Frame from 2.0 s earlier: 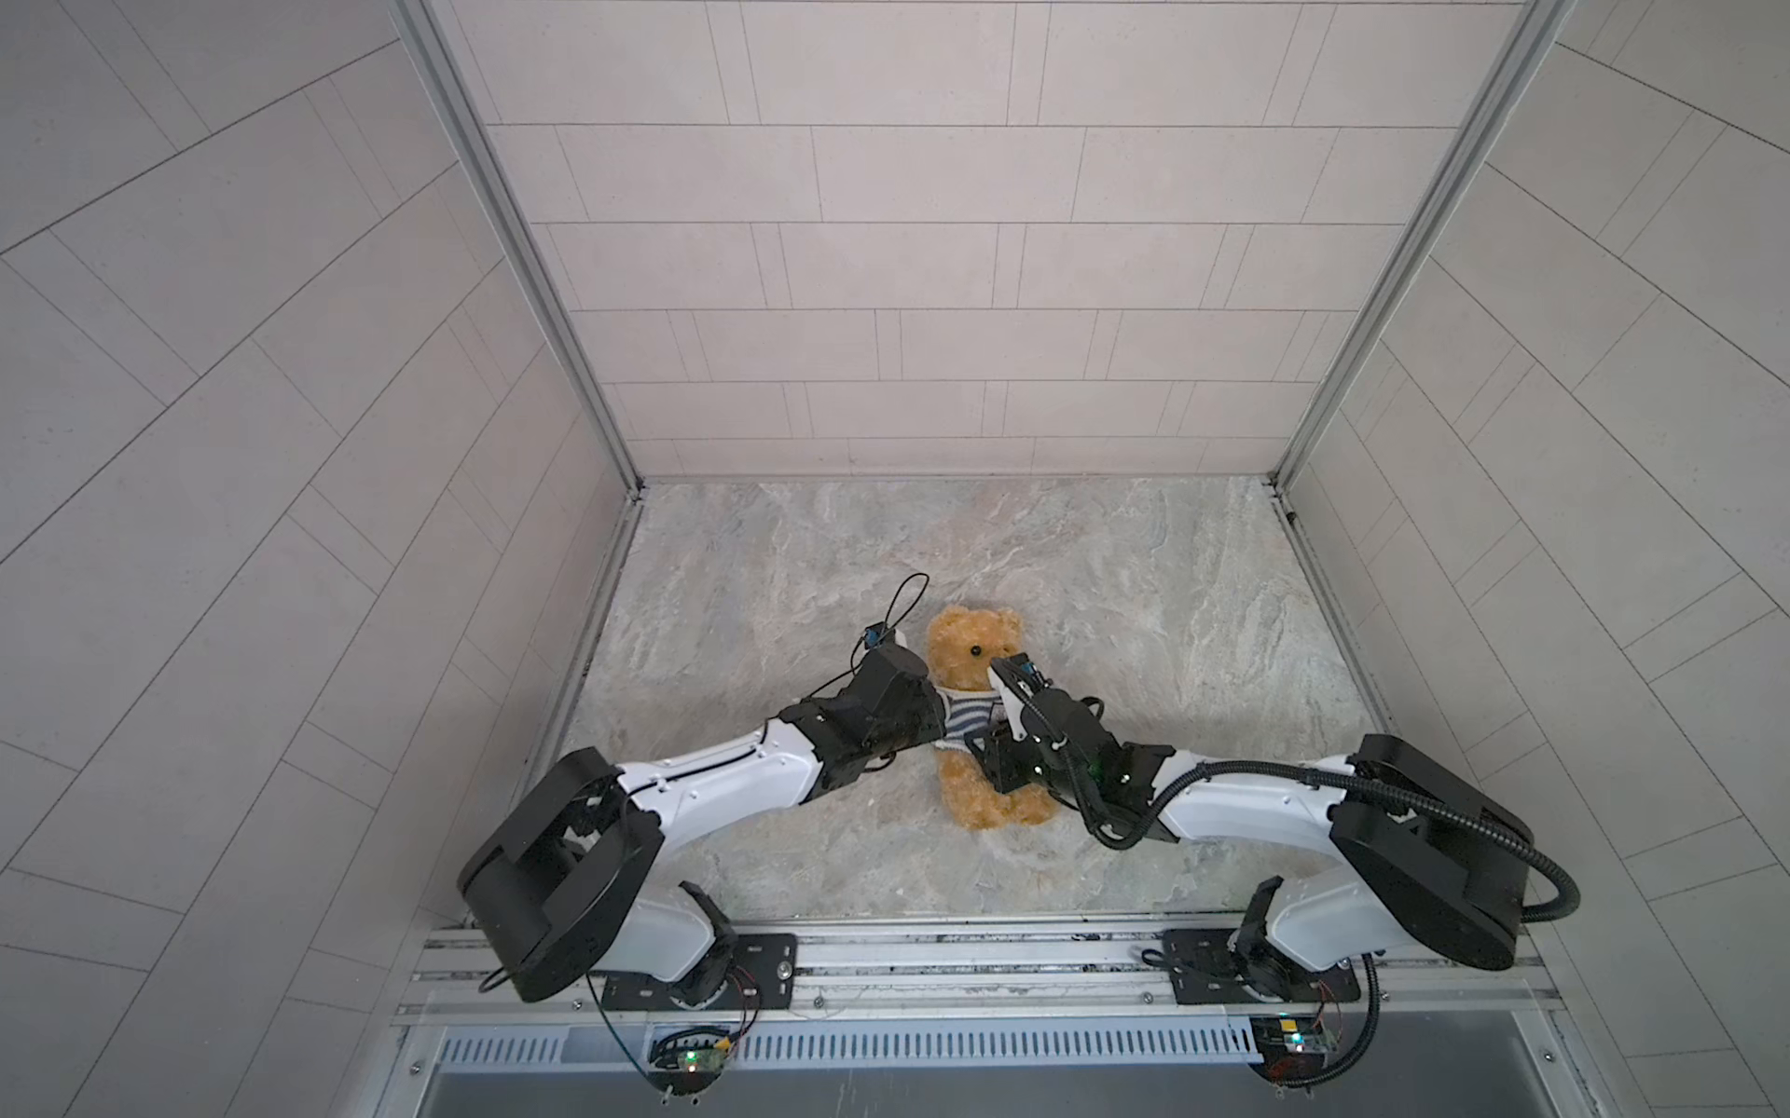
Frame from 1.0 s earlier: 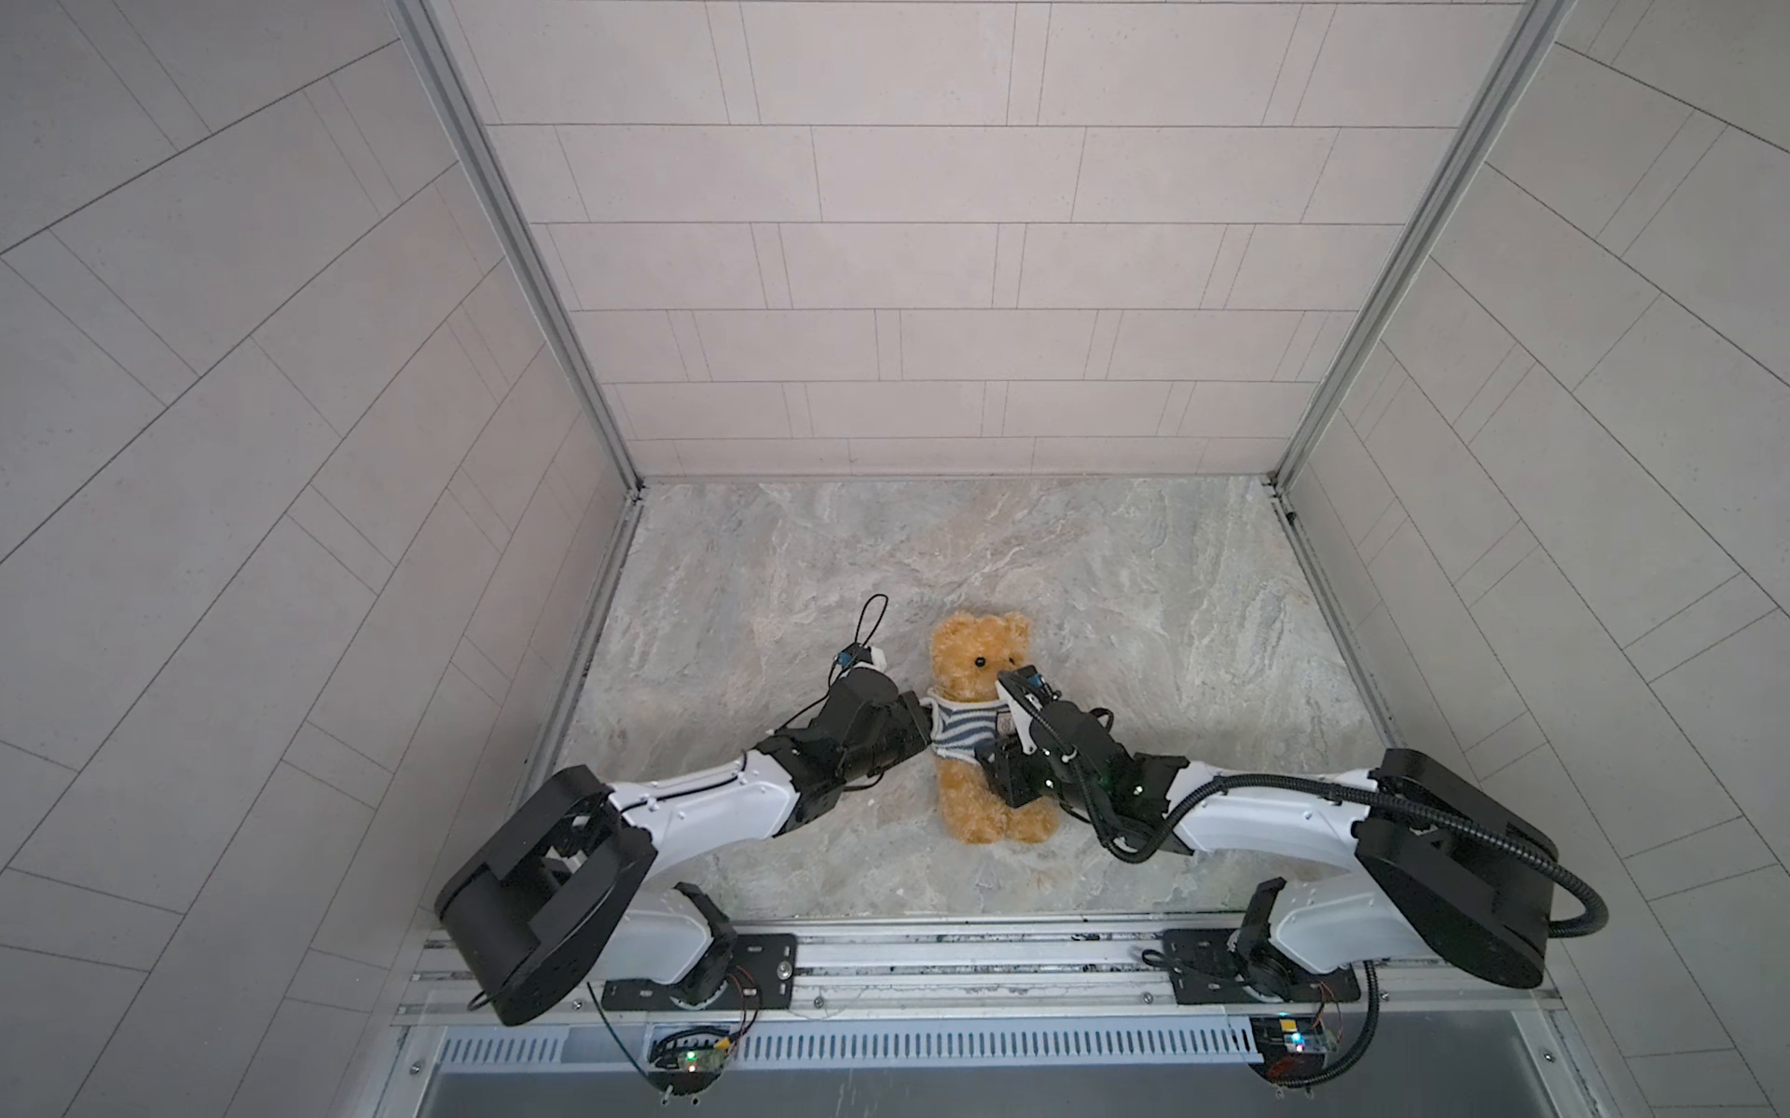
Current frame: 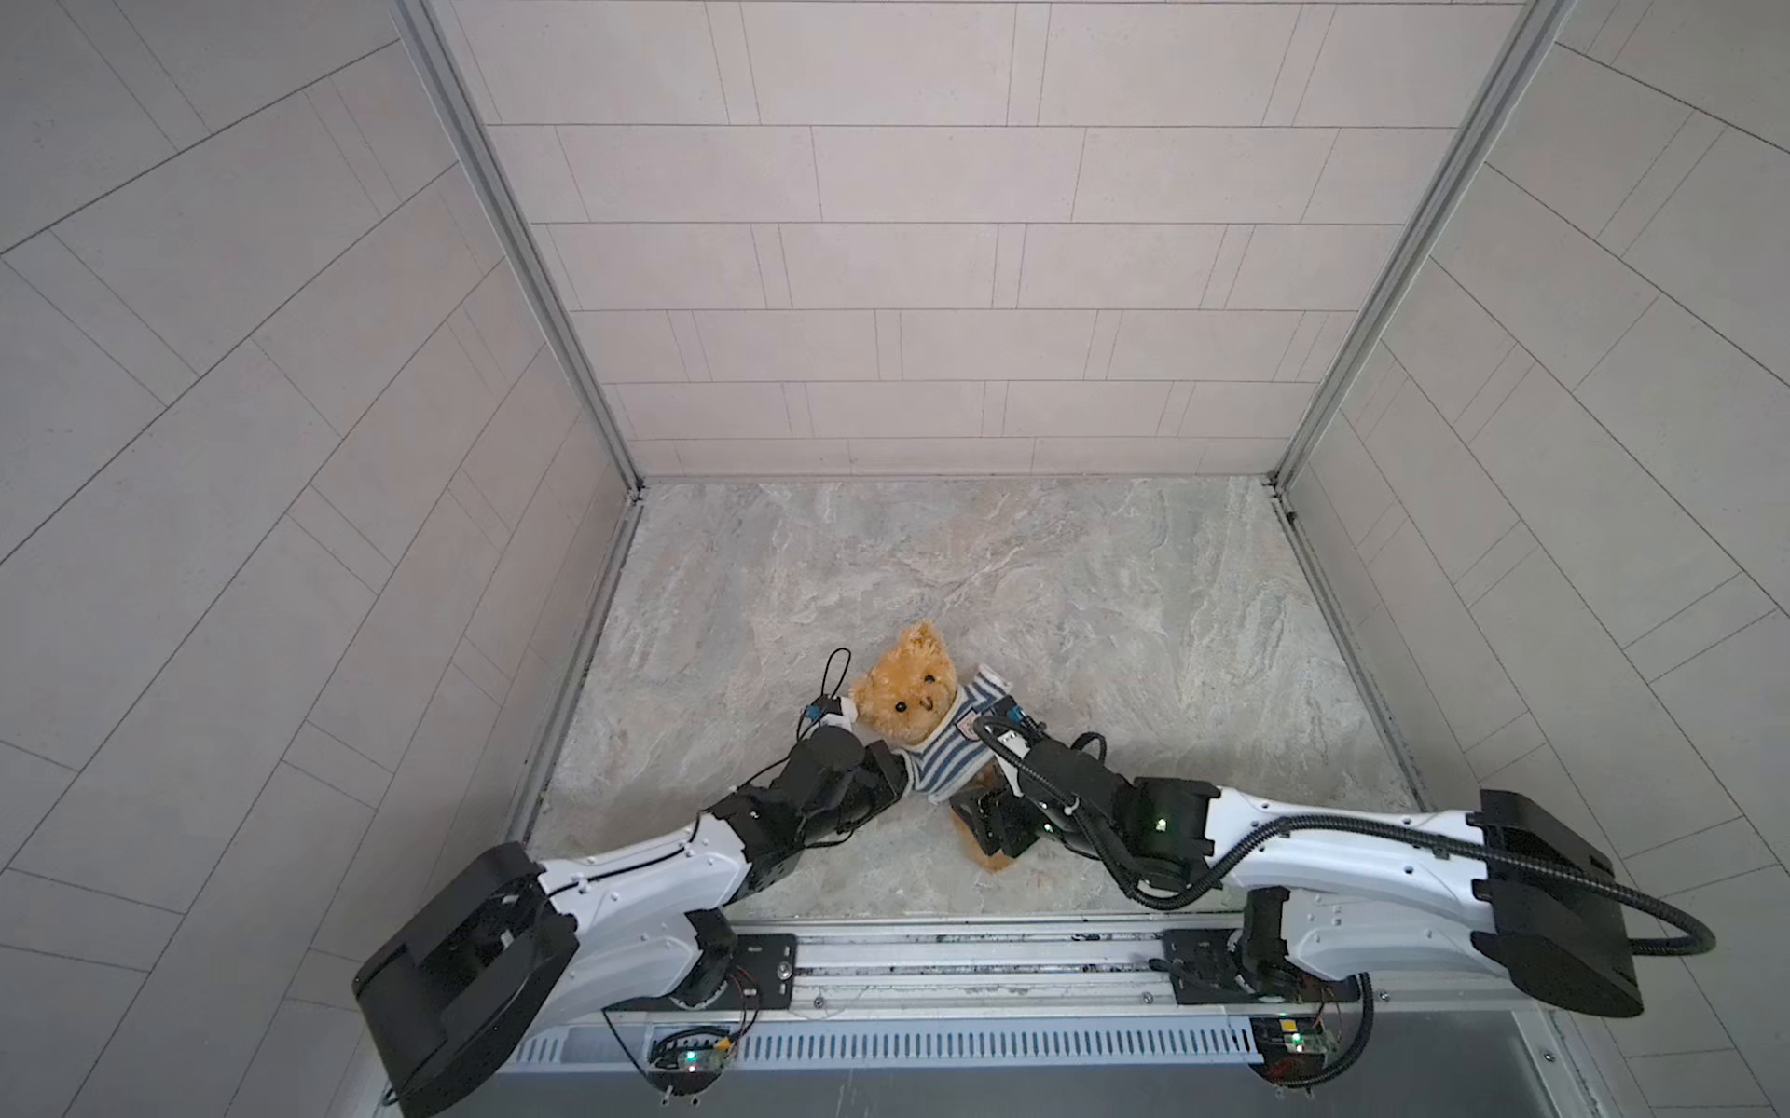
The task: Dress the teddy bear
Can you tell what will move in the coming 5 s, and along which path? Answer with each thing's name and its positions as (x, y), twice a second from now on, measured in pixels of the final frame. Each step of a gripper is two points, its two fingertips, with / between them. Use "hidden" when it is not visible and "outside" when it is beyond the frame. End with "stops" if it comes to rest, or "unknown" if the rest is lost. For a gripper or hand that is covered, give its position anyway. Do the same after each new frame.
brown teddy bear: (948, 741) (954, 749) (956, 747) (959, 748) (960, 749) (953, 749) (951, 749) (953, 749) (956, 749) (979, 747) (992, 747)
left gripper: (906, 766)/(912, 777) (909, 777)/(915, 788) (911, 779)/(918, 790) (915, 783)/(923, 794) (917, 785)/(926, 796) (917, 783)/(925, 794) (915, 783)/(921, 794) (919, 785)/(925, 796) (920, 783)/(926, 794) (928, 786)/(933, 798) (938, 795)/(944, 806)
right gripper: (965, 788)/(954, 799) (973, 780)/(962, 791) (992, 769)/(981, 780) (1007, 764)/(997, 776) (1006, 767)/(997, 778) (990, 771)/(979, 783) (988, 771)/(976, 783) (987, 771)/(976, 783) (990, 771)/(978, 783) (1014, 771)/(1005, 783) (1028, 771)/(1020, 783)

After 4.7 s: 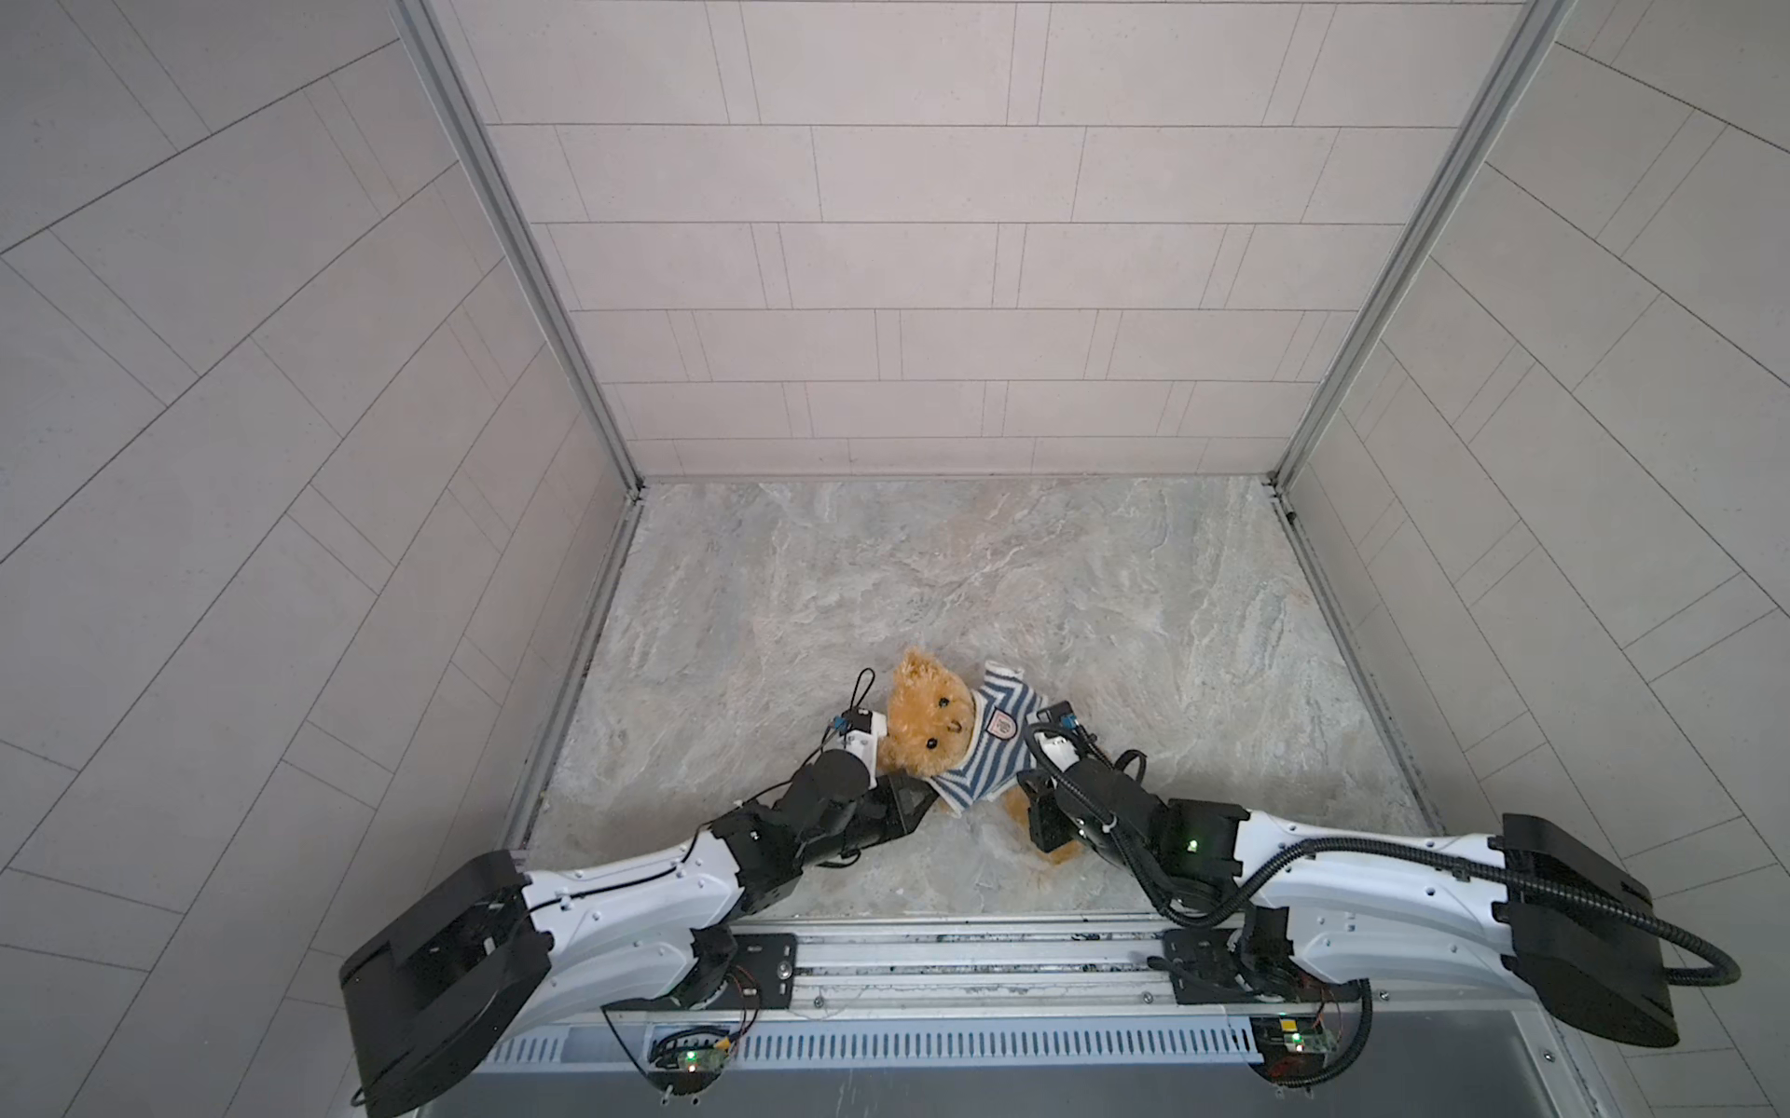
left gripper: (931, 788)/(937, 799) (943, 800)/(949, 811) (955, 811)/(960, 823) (962, 809)/(967, 820) (955, 798)/(961, 809) stops

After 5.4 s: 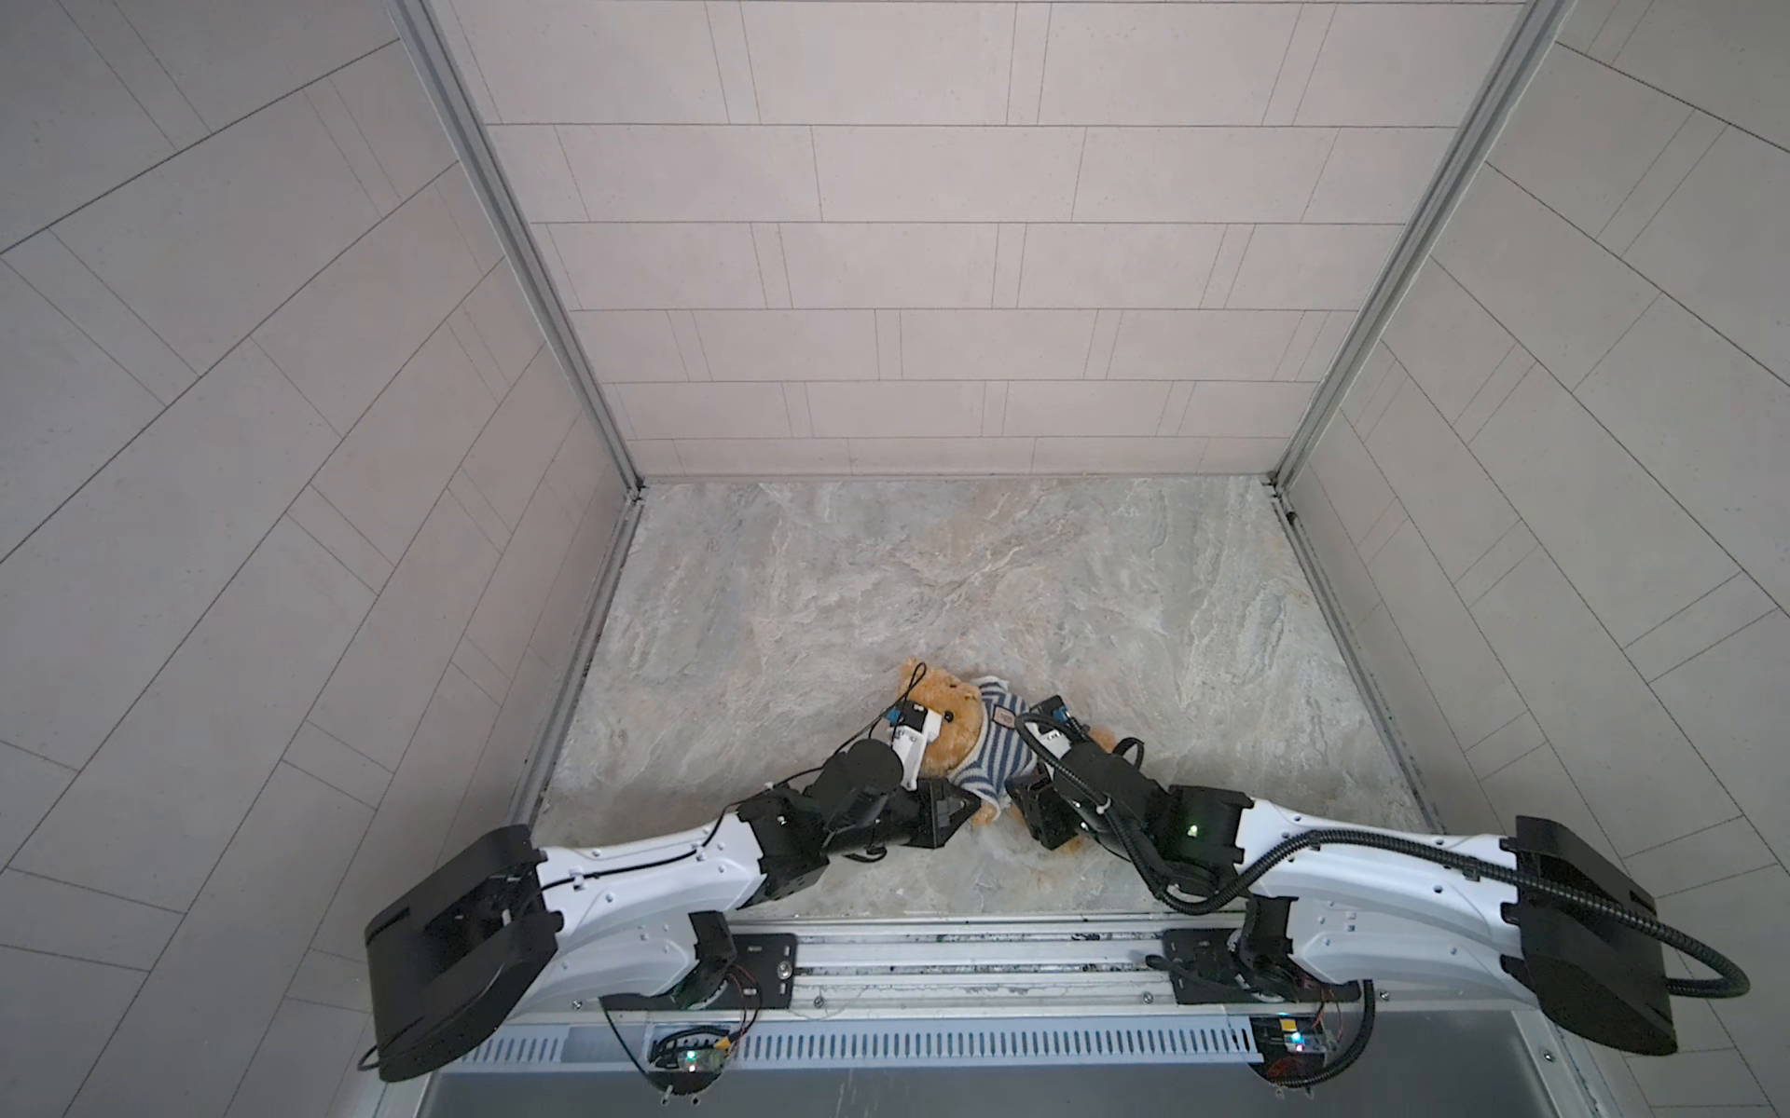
left gripper: (976, 797)/(982, 805) (972, 805)/(978, 814) (959, 811)/(965, 819) (937, 791)/(940, 802) (937, 802)/(940, 813) (931, 808)/(934, 819) (929, 813)/(934, 825) stops
right gripper: (1018, 774)/(1007, 785) (1045, 769)/(1036, 780) (1068, 771)/(1057, 780) (1026, 777)/(1018, 788) (1001, 783)/(993, 794) (1001, 781)/(993, 792) (1004, 780)/(996, 791) (1004, 783)/(996, 794) (1005, 783)/(997, 794) (1019, 783)/(1010, 794) (1052, 774)/(1041, 782)

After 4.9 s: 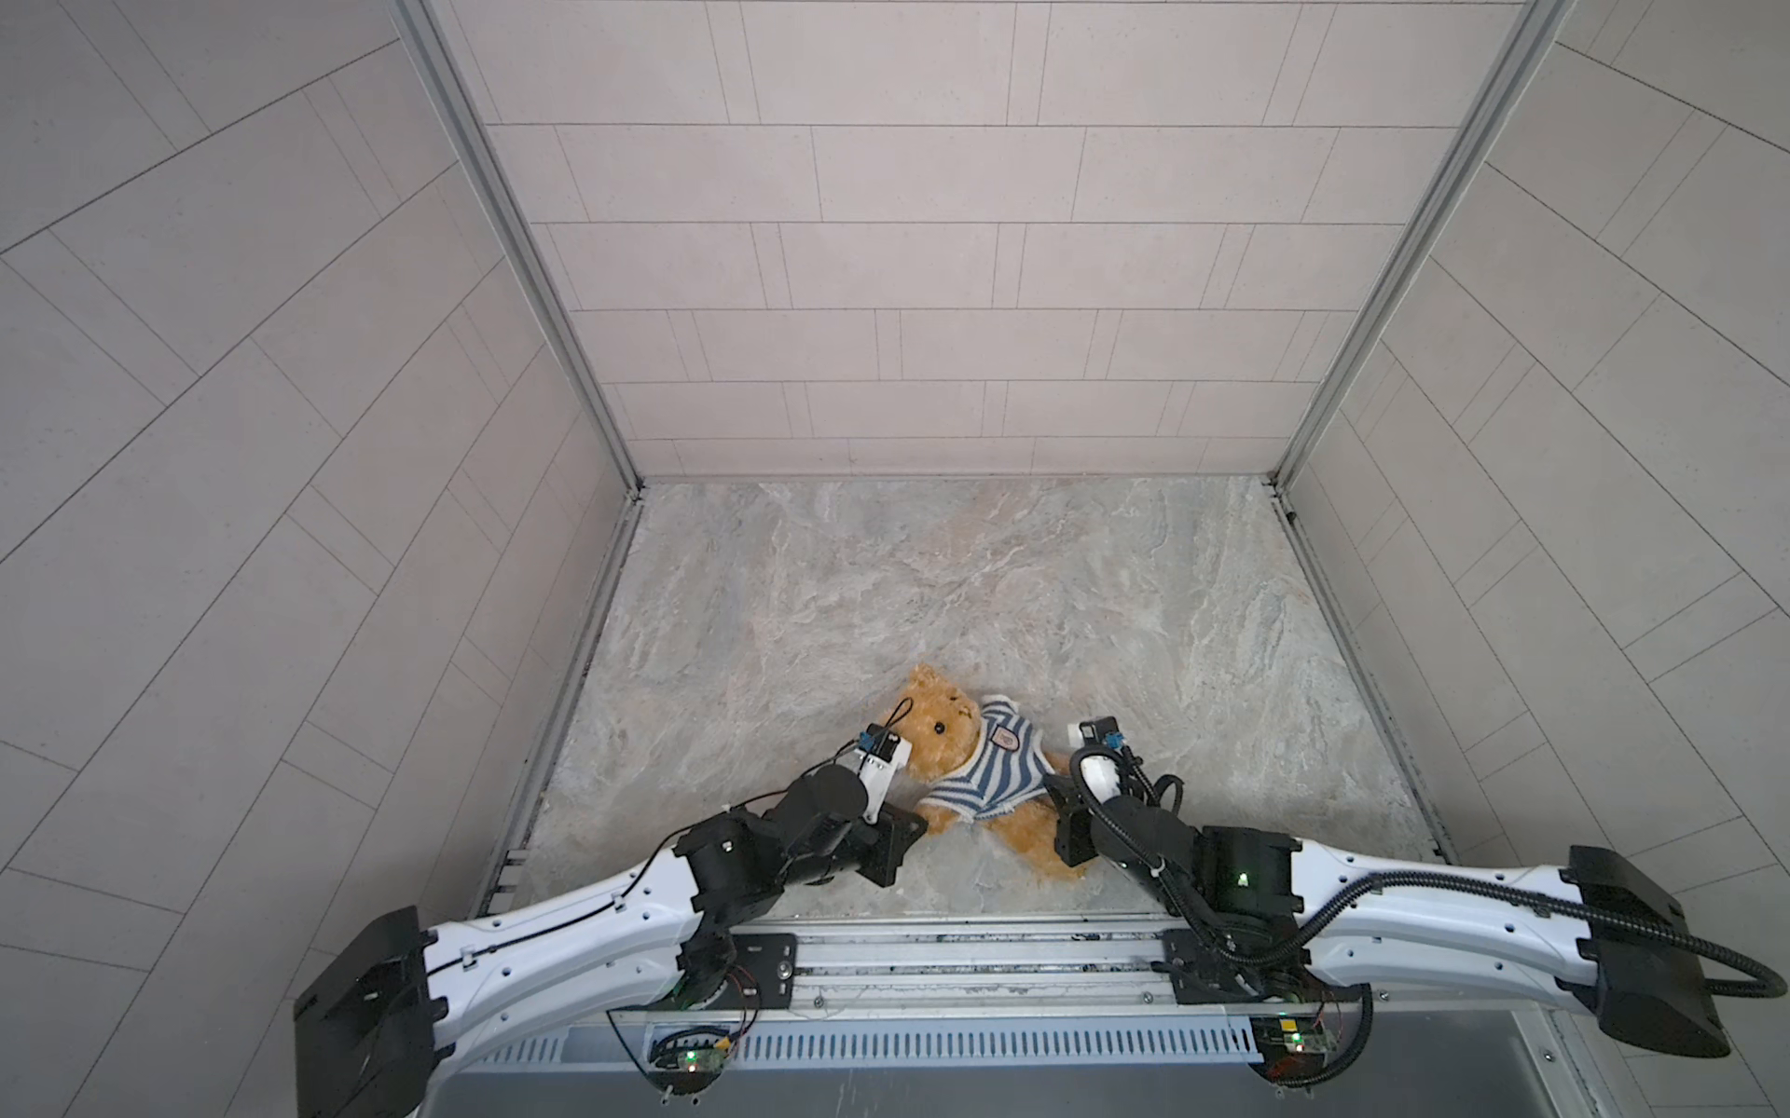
brown teddy bear: (993, 769) (984, 770) (973, 770) (962, 766) (950, 768) (948, 774) (948, 772) (946, 771) (934, 754) stops
blue and white striped shirt: (993, 763) (982, 765) (967, 765) (949, 764) (943, 766) (948, 767) (960, 759) (960, 757) (948, 755) stops
left gripper: (920, 816)/(926, 827) (913, 816)/(919, 827) (905, 814)/(910, 825) (896, 803)/(901, 814) (887, 775)/(893, 787) (898, 748)/(903, 762) (942, 756)/(943, 772) (949, 764)/(949, 781) (928, 752)/(928, 771) (931, 756)/(930, 775) (941, 765)/(939, 782)
right gripper: (1054, 774)/(1043, 783) (1042, 771)/(1031, 779) (1018, 746)/(1007, 755) (982, 710)/(970, 719) (970, 740)/(959, 751) (984, 753)/(972, 765) (1066, 733)/(1048, 745) (1049, 718)/(1029, 729) (1009, 756)/(994, 778) (999, 770)/(983, 792) (997, 775)/(978, 793)

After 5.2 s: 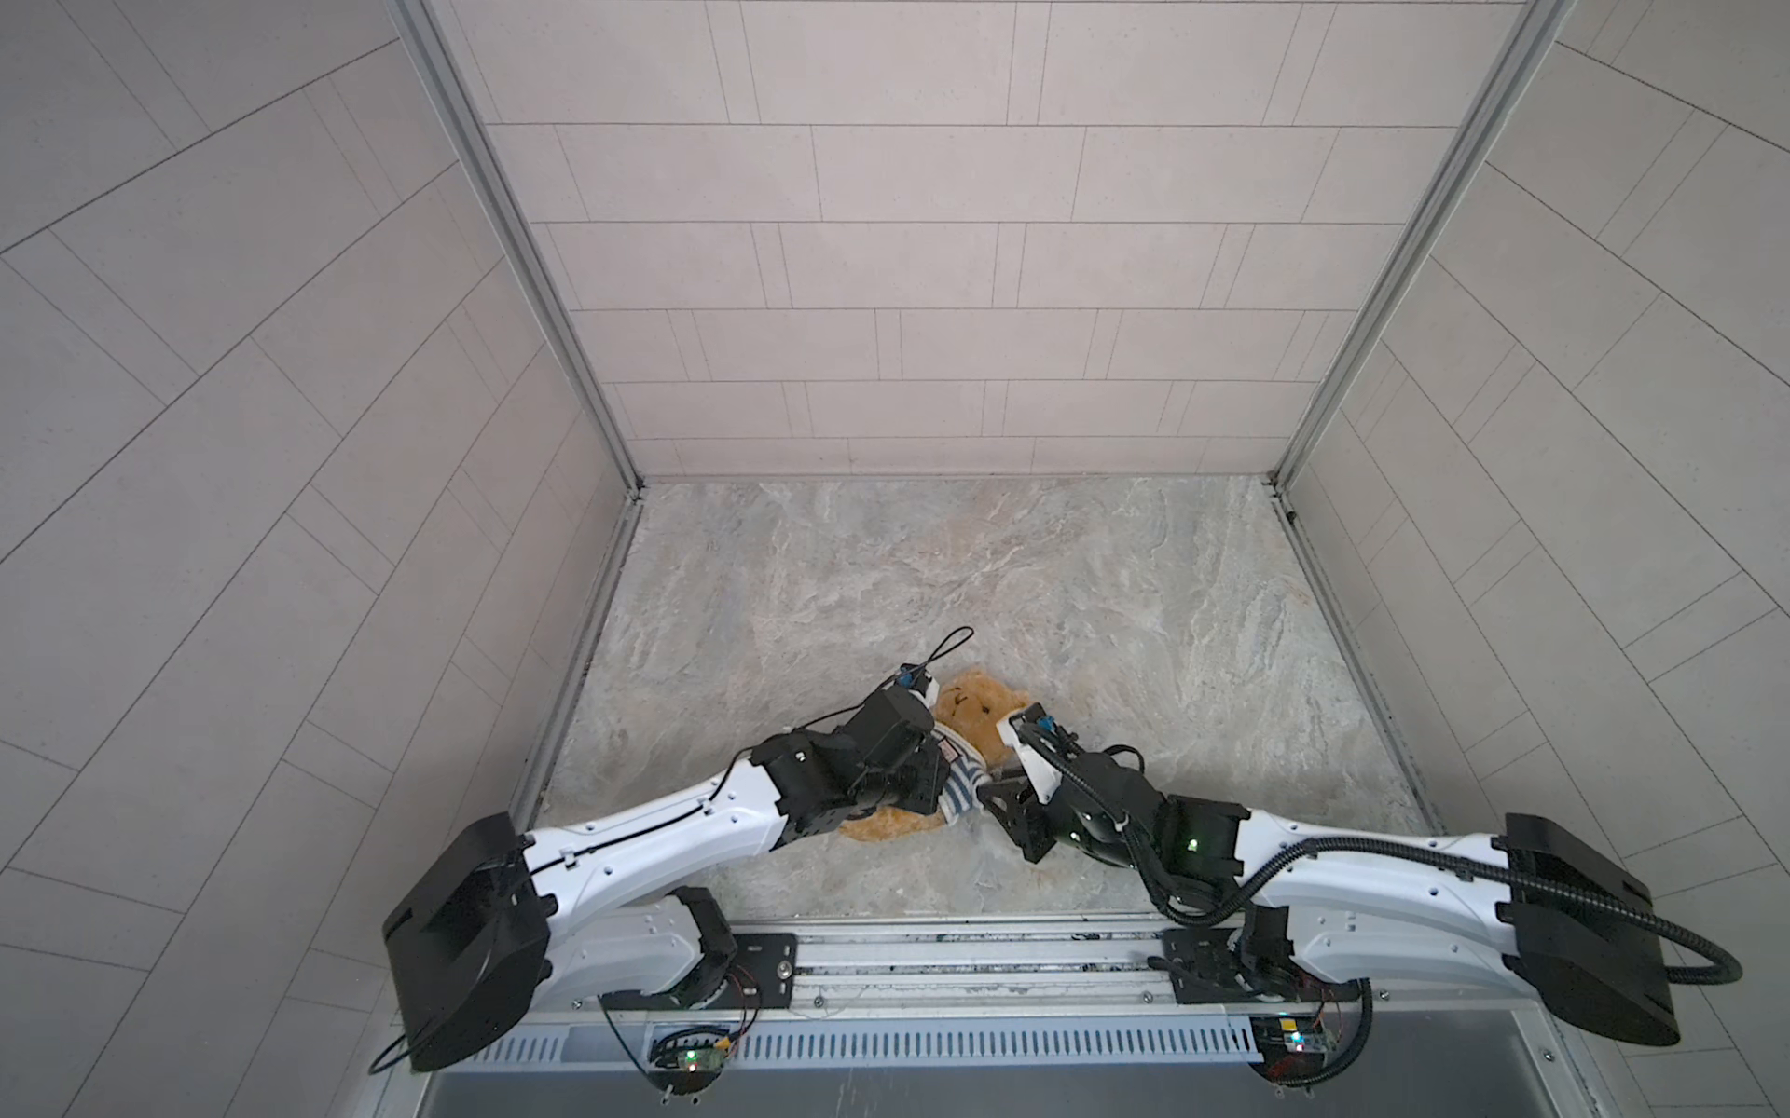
brown teddy bear: (940, 755) (940, 755) (940, 755) (940, 755) (942, 756) (945, 758) (948, 760) (963, 742) (966, 735) (973, 736) (993, 741)
blue and white striped shirt: (945, 766) (947, 766) (945, 768) (943, 769) (946, 767) (951, 765) (957, 763) (968, 742) (971, 735) (977, 736) (990, 744)
right gripper: (996, 777)/(976, 794) (1006, 780)/(988, 794) (993, 778)/(978, 792) (979, 773)/(965, 787) (984, 771)/(971, 785) (998, 771)/(986, 784) (1012, 771)/(1001, 783) (1025, 746)/(1014, 757) stops

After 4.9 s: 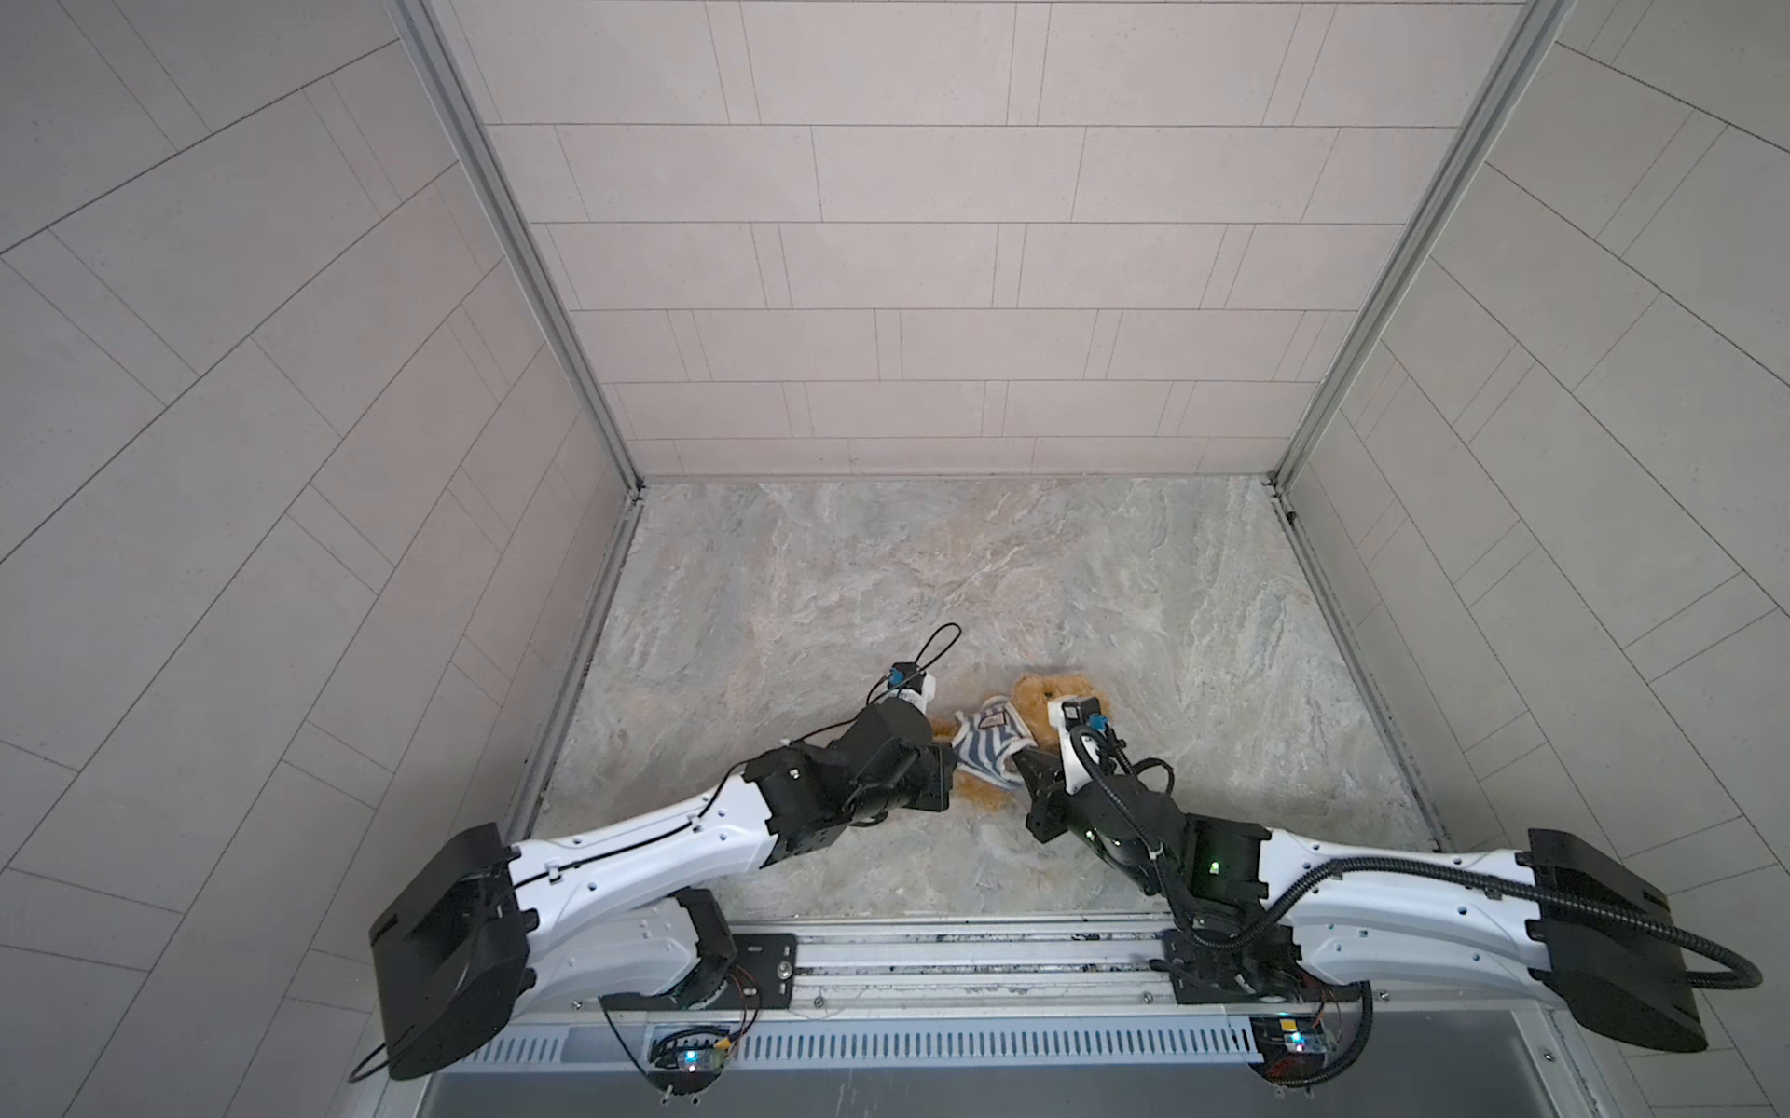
brown teddy bear: (993, 738) (993, 755) (993, 755) (1007, 757) (1014, 760) (1019, 764) (1023, 766) (1022, 765) (1019, 763) (1003, 766) (984, 769)
blue and white striped shirt: (993, 741) (979, 757) (979, 757) (998, 762) (1006, 763) (1011, 769) (1012, 771) (1012, 770) (1010, 769) (994, 772) (973, 777)
right gripper: (1026, 749)/(1012, 757) (1015, 769)/(1001, 777) (1010, 777)/(993, 788) (998, 791)/(981, 804) (1005, 796)/(988, 810) (1035, 789)/(1018, 799) (1066, 785)/(1049, 794) (1054, 787)/(1038, 798) (1015, 790)/(1000, 804) (1023, 774)/(1009, 785) (1043, 752)/(1029, 760)

